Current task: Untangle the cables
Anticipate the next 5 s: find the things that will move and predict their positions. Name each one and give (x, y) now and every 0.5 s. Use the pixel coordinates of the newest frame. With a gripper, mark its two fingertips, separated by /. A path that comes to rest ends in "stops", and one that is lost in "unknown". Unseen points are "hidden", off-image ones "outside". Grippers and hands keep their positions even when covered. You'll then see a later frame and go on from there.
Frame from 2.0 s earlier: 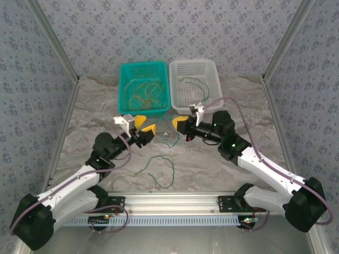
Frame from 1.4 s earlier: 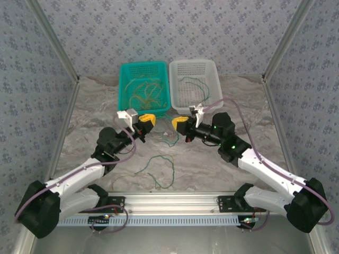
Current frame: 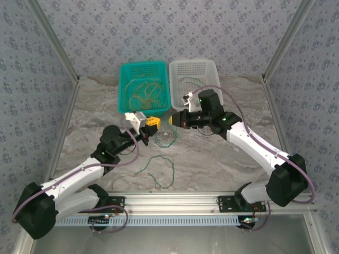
green cable: (166, 132) (172, 124) (170, 120) (163, 118) (163, 117) (166, 118) (171, 117) (177, 121) (182, 124) (185, 126) (189, 129)
robot's left gripper: (159, 120)/(160, 120) (149, 117)/(150, 118) (124, 119)/(125, 119) (117, 119)/(118, 119) (127, 111)/(127, 111) (129, 111)/(129, 111) (130, 114)/(133, 115) (139, 114)/(151, 123) (174, 126)/(181, 138) (179, 128)/(180, 129) (161, 119)/(161, 119)
robot's right gripper: (169, 121)/(170, 122) (181, 112)/(182, 113) (206, 109)/(206, 109) (214, 108)/(214, 108) (196, 109)/(204, 114) (185, 112)/(189, 119) (188, 110)/(188, 111) (194, 110)/(194, 111) (194, 110)/(195, 111) (195, 113)/(195, 114) (211, 116)/(212, 116)

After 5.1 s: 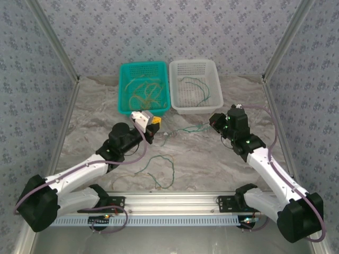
green cable: (190, 129) (185, 132) (189, 129) (190, 129) (192, 129) (195, 125) (212, 117) (216, 117) (206, 119) (203, 122) (201, 124)
robot's left gripper: (160, 119)/(161, 119) (170, 106)/(180, 116) (188, 118)/(195, 129) (192, 123)/(194, 126) (191, 122)/(196, 130) (194, 125)/(194, 125) (173, 114)/(174, 115) (129, 107)/(130, 107) (157, 109)/(166, 116) (175, 111)/(187, 116) (188, 115)/(192, 116)
robot's right gripper: (212, 117)/(212, 118) (202, 114)/(203, 114) (201, 111)/(202, 111) (202, 111)/(203, 111) (204, 109)/(204, 109) (209, 108)/(209, 108) (226, 108)/(226, 108) (246, 113)/(246, 114) (227, 108)/(228, 108) (222, 107)/(222, 107) (224, 108)/(225, 108)

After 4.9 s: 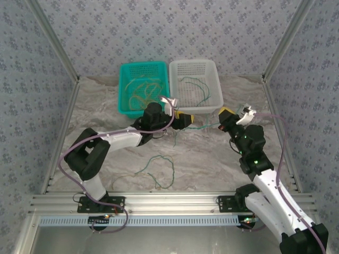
robot's left gripper: (185, 114)/(193, 117) (182, 108)/(182, 109) (168, 115)/(168, 115) (162, 113)/(163, 114) (150, 112)/(160, 114) (182, 117)/(193, 129) (199, 119)/(205, 125) (199, 117)/(201, 119) (198, 117)/(198, 118) (193, 111)/(194, 112) (194, 110)/(194, 111)
robot's right gripper: (222, 108)/(223, 108) (228, 113)/(229, 113) (223, 117)/(224, 117) (223, 114)/(223, 114) (230, 111)/(230, 111) (229, 110)/(230, 110) (227, 111)/(227, 111) (230, 111)/(230, 112) (231, 110)/(237, 114) (217, 120)/(227, 129) (208, 109)/(215, 114)

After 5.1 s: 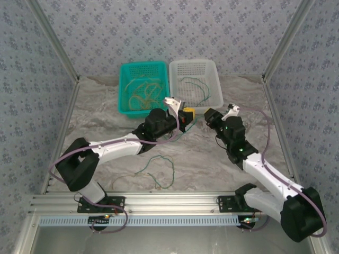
green cable: (197, 121) (199, 117) (199, 111) (201, 105) (194, 95) (188, 86) (195, 85) (192, 86) stops
robot's left gripper: (194, 110)/(194, 111) (180, 108)/(180, 108) (145, 106)/(146, 106) (127, 106)/(128, 106) (144, 93)/(144, 93) (168, 68)/(168, 68) (195, 66)/(195, 67) (192, 95)/(192, 95) (186, 88)/(198, 94) (176, 59)/(196, 67) (144, 107)/(163, 115)
robot's right gripper: (208, 109)/(210, 111) (216, 108)/(217, 109) (242, 112)/(242, 113) (246, 100)/(246, 100) (197, 75)/(201, 77) (209, 68)/(227, 75) (237, 87)/(257, 98) (239, 99)/(259, 109) (239, 99)/(258, 109) (240, 97)/(260, 107) (228, 99)/(248, 106)

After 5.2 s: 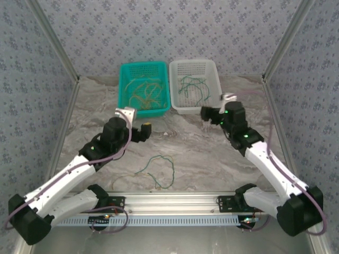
green cable: (160, 170) (160, 170) (159, 167) (161, 161) (166, 155) (168, 157) (166, 156) (166, 148) (167, 140) (167, 137) (167, 136)
thin yellow cable: (141, 170) (141, 170) (140, 168) (142, 165) (147, 162) (147, 162) (147, 161) (146, 157) (145, 152) (147, 147) (149, 143)
robot's left gripper: (129, 120)/(148, 124) (134, 151)/(149, 152) (143, 161)/(148, 162) (148, 153)/(149, 153) (154, 146)/(154, 146) (159, 146)/(159, 146) (156, 144)/(156, 144) (144, 132)/(159, 140) (132, 124)/(143, 127) (150, 116)/(159, 123) (164, 118)/(170, 124)
robot's right gripper: (205, 107)/(222, 108) (173, 152)/(183, 144) (174, 142)/(185, 133) (176, 138)/(187, 130) (177, 138)/(188, 127) (170, 150)/(175, 133) (166, 139)/(167, 138) (173, 131)/(173, 130) (176, 124)/(176, 124) (174, 121)/(175, 120) (174, 119)/(174, 119)

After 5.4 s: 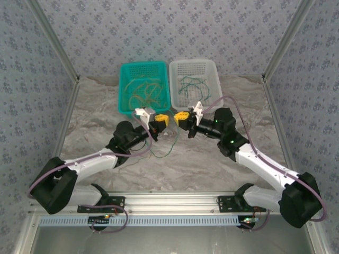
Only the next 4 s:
green cable: (167, 135) (180, 113) (211, 98) (219, 99) (219, 100) (220, 101) (217, 100) (206, 92) (194, 88)
thin yellow cable: (151, 139) (155, 122) (134, 109) (130, 108) (136, 94) (142, 86) (145, 92) stops
robot's left gripper: (168, 117)/(168, 117) (139, 110)/(139, 110) (102, 115)/(103, 115) (107, 113)/(107, 113) (121, 63)/(121, 63) (139, 64)/(140, 64) (136, 81)/(148, 81) (121, 79)/(142, 78) (124, 123)/(144, 124)
robot's right gripper: (175, 117)/(175, 117) (195, 109)/(195, 109) (227, 103)/(227, 103) (237, 105)/(238, 105) (236, 106)/(236, 106) (237, 108)/(237, 108) (233, 108)/(234, 108) (228, 85)/(228, 85) (208, 78)/(208, 78)

